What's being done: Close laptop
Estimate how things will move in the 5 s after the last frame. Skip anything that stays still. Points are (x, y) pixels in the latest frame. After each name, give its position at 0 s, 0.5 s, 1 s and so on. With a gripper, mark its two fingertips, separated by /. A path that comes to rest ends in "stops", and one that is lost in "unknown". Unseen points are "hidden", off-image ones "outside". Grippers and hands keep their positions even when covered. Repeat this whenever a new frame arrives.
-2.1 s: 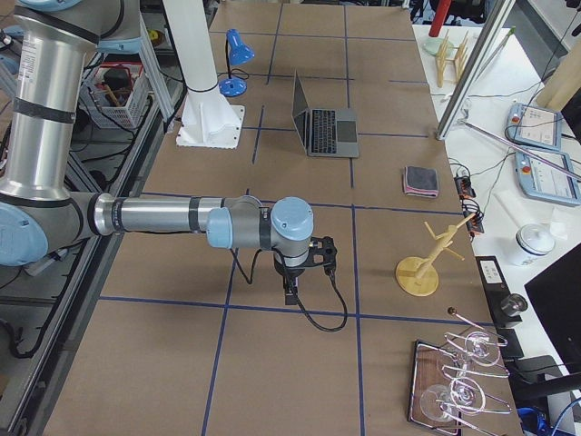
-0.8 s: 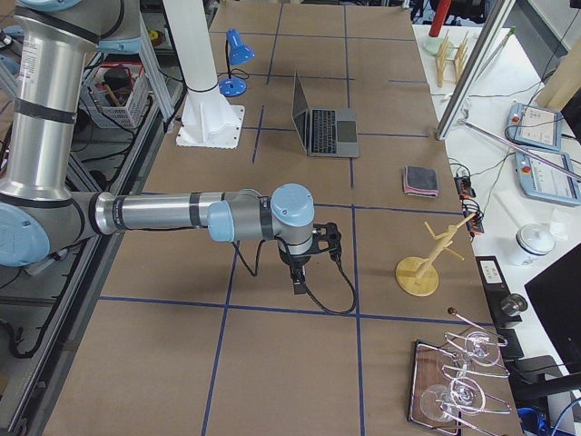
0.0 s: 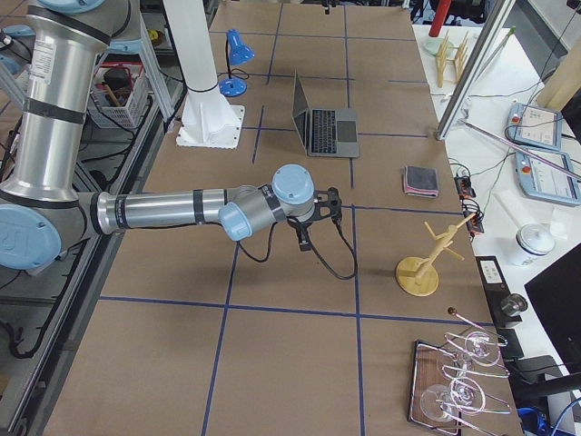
robot's left gripper: (332, 14)/(326, 20) (322, 33)/(318, 37) (308, 48)/(305, 50) (291, 63)/(287, 66) (285, 73)/(283, 75) (284, 83)/(284, 83) (281, 89)/(281, 89) (281, 89)/(281, 89) (282, 89)/(282, 89) (286, 88)/(286, 88) (292, 85)/(292, 85)
robot's right gripper: (302, 213)/(306, 242) (300, 179)/(300, 205) (286, 153)/(285, 177) (266, 141)/(265, 163) (265, 127)/(264, 140) (273, 121)/(273, 121) (275, 120)/(275, 120) (284, 118)/(284, 118) (289, 119)/(289, 119) stops

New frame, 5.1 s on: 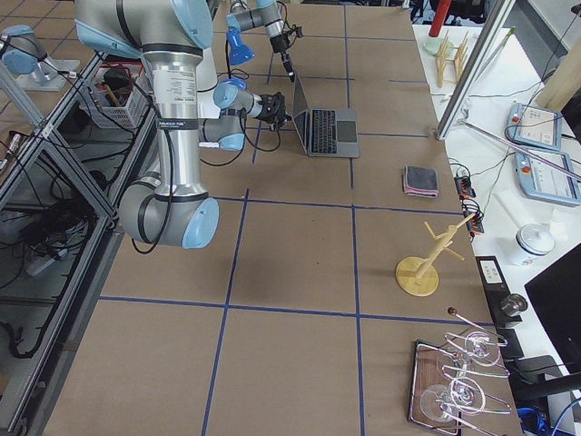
grey laptop: (324, 125) (326, 126) (328, 127) (330, 127) (331, 126) (331, 126) (332, 127) (333, 128) stops
robot's left gripper: (293, 85)/(293, 85) (298, 83)/(298, 83) (304, 81)/(304, 81) (309, 83)/(309, 83) (315, 85)/(315, 85) (320, 88)/(320, 88) (325, 93)/(325, 93) (331, 99)/(331, 99) (334, 109)/(334, 109) (332, 108)/(333, 109) (329, 100)/(331, 109)
robot's right gripper: (291, 119)/(291, 119) (294, 120)/(294, 120) (298, 119)/(298, 119) (305, 116)/(305, 116) (312, 118)/(312, 118) (319, 122)/(319, 122) (325, 127)/(325, 127) (334, 134)/(334, 134) (340, 143)/(340, 143) (338, 144)/(336, 150) (334, 137)/(329, 153)

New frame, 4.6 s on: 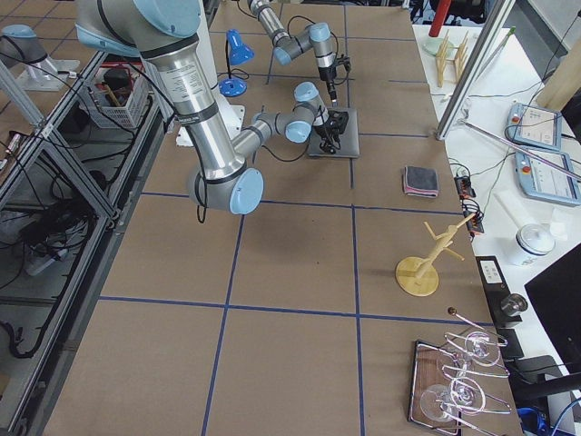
robot's left gripper: (332, 107)/(332, 110) (328, 97)/(329, 106) (324, 75)/(323, 86) (321, 41)/(318, 51) (326, 10)/(321, 19) outside outside/(304, 0) stops
robot's right gripper: (337, 143)/(334, 153) (332, 137)/(329, 152) (330, 145)/(330, 161) (332, 172)/(338, 190) (326, 220)/(338, 244) (306, 265)/(314, 295) (299, 270)/(306, 302) (298, 271)/(305, 302) stops

